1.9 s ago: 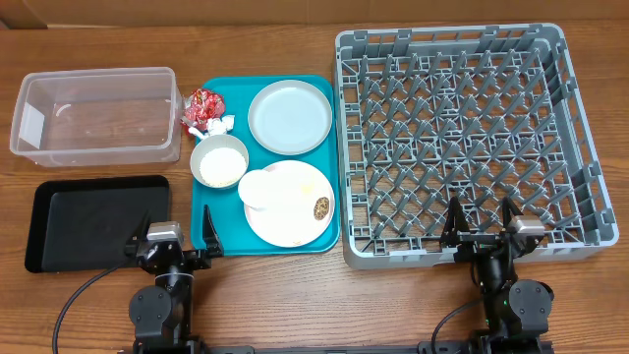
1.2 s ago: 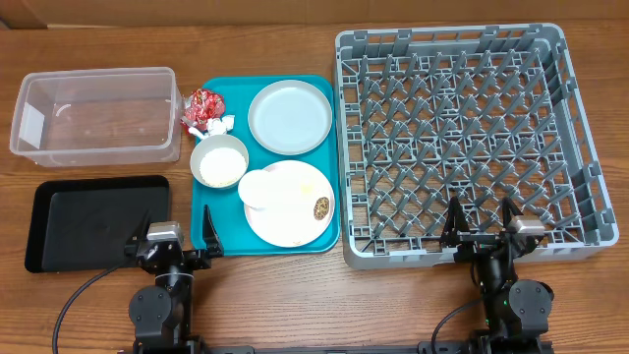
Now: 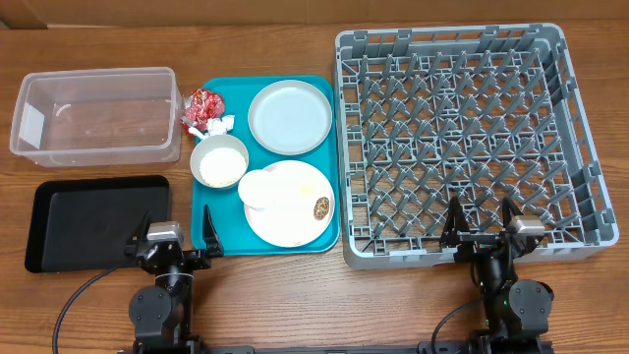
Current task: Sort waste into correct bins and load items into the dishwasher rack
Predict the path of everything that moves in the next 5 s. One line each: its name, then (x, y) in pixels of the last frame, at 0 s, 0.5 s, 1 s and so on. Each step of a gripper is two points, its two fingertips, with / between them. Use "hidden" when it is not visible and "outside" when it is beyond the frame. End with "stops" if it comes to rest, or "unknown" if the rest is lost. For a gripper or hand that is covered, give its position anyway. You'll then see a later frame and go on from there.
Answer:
white cup: (258, 190) (258, 190) (258, 190) (258, 190) (257, 189) (257, 187) (256, 185) (255, 160) (239, 115) (261, 114) (300, 136)
robot's left gripper: (152, 212)/(205, 207) (152, 212)/(206, 207) (167, 207)/(217, 205) (153, 204)/(208, 199) (167, 179)/(220, 171) (223, 190)/(242, 188) (230, 191)/(244, 189) (236, 181)/(236, 181) (217, 119)/(217, 119) (241, 114)/(241, 114) (281, 127)/(281, 127)
robot's right gripper: (454, 198)/(504, 199) (454, 198)/(504, 199) (424, 212)/(468, 197) (431, 187)/(476, 177) (423, 148)/(467, 154) (381, 170)/(425, 168) (375, 170)/(417, 170) (376, 168)/(416, 168) (359, 148)/(391, 145) (343, 143)/(356, 127) (328, 163)/(330, 134)

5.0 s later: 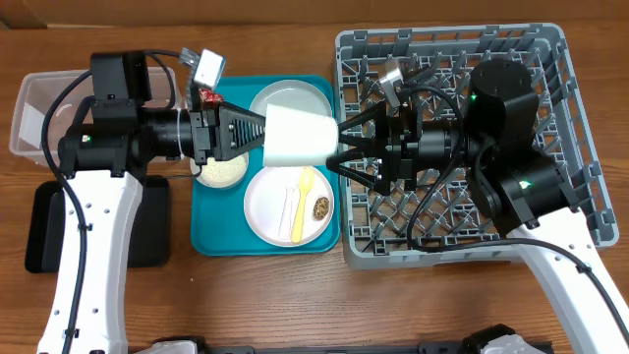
white cup: (300, 136) (308, 142) (298, 149) (294, 150) (307, 140) (370, 124) (471, 140) (511, 190) (492, 196) (487, 192) (487, 192)
robot's left gripper: (281, 127)/(281, 127) (292, 132)/(292, 132) (296, 130)/(296, 136) (297, 128)/(297, 136) (278, 121)/(280, 128) (246, 129)/(258, 134) (231, 138)/(251, 141) (229, 142)/(249, 144) (227, 144)/(249, 146) (227, 145)/(249, 146) (174, 165)/(208, 160)
robot's right gripper: (328, 163)/(330, 134) (327, 162)/(327, 131) (317, 168)/(317, 139) (313, 168)/(315, 141) (315, 155)/(322, 131) (367, 121)/(382, 110) (472, 153)/(506, 161) (506, 178)/(538, 194) (485, 184)/(515, 198) (481, 164)/(527, 186) (386, 102)/(434, 98)

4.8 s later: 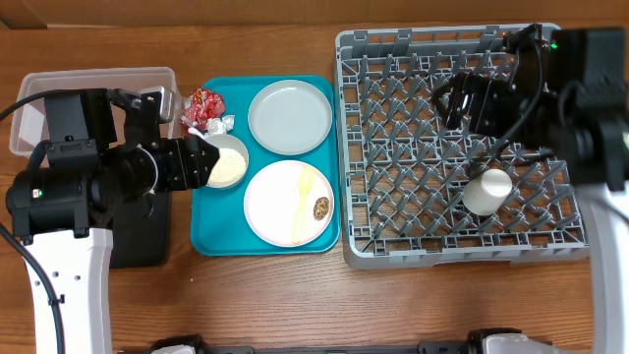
yellow plastic utensil: (302, 203) (302, 203) (302, 203) (303, 202) (306, 202) (310, 201) (329, 184) (356, 159) (355, 143) (350, 140) (350, 140)
robot's left gripper: (183, 157)/(217, 153) (217, 188)/(246, 188) (202, 189)/(230, 187) (118, 190)/(181, 168) (121, 187)/(183, 165) (125, 184)/(185, 163) stops
robot's right gripper: (432, 96)/(482, 105) (363, 117)/(409, 114) (350, 141)/(380, 140) (299, 183)/(318, 185) (294, 201)/(308, 203) (305, 202)/(310, 203) (307, 163)/(312, 163) (366, 129)/(370, 128) (321, 158)/(346, 152) (278, 208)/(300, 203) (280, 207)/(293, 205)

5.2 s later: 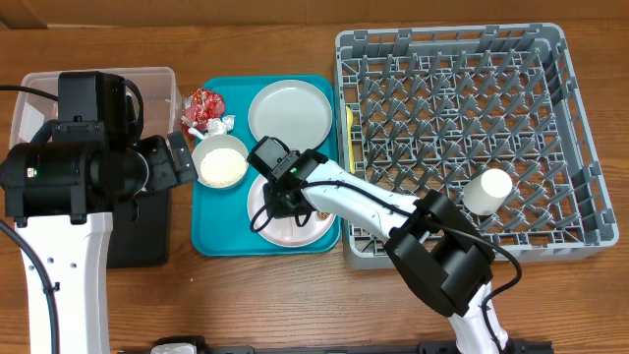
pale pink fork: (286, 205) (293, 180) (367, 132) (365, 156) stops
pale pink plate: (292, 204) (292, 204) (292, 204) (292, 204) (292, 204) (292, 204) (292, 204) (292, 204) (279, 202) (247, 199) (214, 195)
brown food scrap: (324, 207) (324, 207) (324, 207) (324, 207) (324, 207) (324, 207) (324, 207) (324, 207) (312, 206) (282, 203) (251, 200)
robot's left gripper: (126, 183)/(187, 162) (126, 183)/(187, 162) (126, 183)/(187, 162) (126, 183)/(187, 162) (126, 183)/(187, 162) (126, 183)/(187, 162) (144, 170)/(199, 144) (238, 218)/(263, 212) (248, 225)/(255, 223) (248, 228)/(248, 228) (199, 209)/(199, 209)
robot's right gripper: (283, 206)/(291, 205) (290, 177)/(297, 176) (362, 129)/(369, 128) (337, 140)/(368, 135) (283, 143)/(310, 125) (289, 160)/(313, 142) (350, 124)/(386, 123) (367, 129)/(408, 131) (373, 129)/(415, 131) stops

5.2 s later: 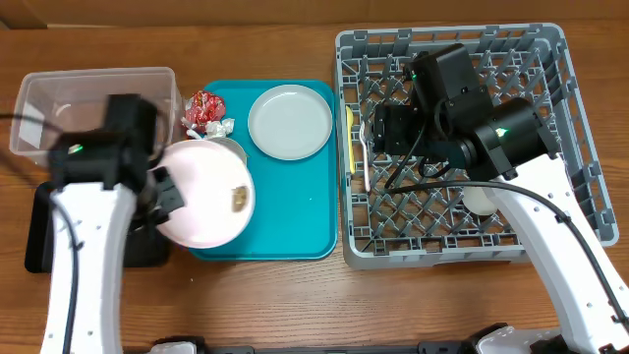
pale pink plate: (201, 194) (125, 208) (85, 247) (74, 245) (163, 192) (260, 139) (289, 147) (338, 156) (476, 88) (493, 87) (494, 88)
brown food scrap: (239, 199) (164, 203) (111, 235) hidden hidden (104, 258) stops
robot's left gripper: (156, 219)/(156, 219) (82, 252)/(82, 252) (54, 292)/(54, 292) (39, 301)/(39, 300) (108, 154)/(108, 154) (212, 141)/(212, 141) (232, 132)/(232, 132) (214, 126)/(254, 137) (192, 124)/(237, 136) (184, 124)/(234, 140) (183, 123)/(236, 141)
robot's right gripper: (374, 129)/(416, 131) (375, 130)/(418, 132) (375, 130)/(418, 132) (375, 130)/(418, 131) (368, 113)/(411, 108) (336, 140)/(365, 116) (329, 147)/(340, 136) (359, 126)/(362, 124) (532, 74)/(536, 75) (549, 65)/(549, 65) (535, 53)/(536, 53)

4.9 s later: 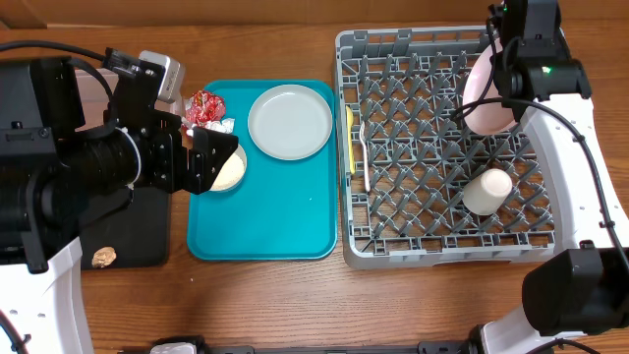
pale pink plate: (496, 87) (486, 92) (476, 99) stops
grey plate: (290, 122) (290, 122) (290, 122) (290, 122) (290, 122) (290, 122) (287, 116) (271, 86) (263, 60) (292, 69) (321, 78)
robot's left gripper: (183, 123)/(236, 141) (182, 124)/(237, 142) (182, 127)/(238, 145) (185, 133)/(239, 141) (251, 128)/(274, 120) (243, 120)/(264, 111) (252, 134)/(257, 132) (238, 121)/(238, 121) (211, 59)/(212, 59) (234, 65)/(234, 65) (258, 73)/(258, 73)
robot's right gripper: (540, 53)/(541, 53) (522, 54)/(522, 54) (496, 69)/(523, 48) (454, 53)/(497, 50) (427, 90)/(461, 93) (427, 97)/(460, 101) (427, 98)/(459, 102) (427, 98)/(459, 102) (412, 83)/(438, 85) (368, 83)/(388, 72) (374, 77)/(375, 76)

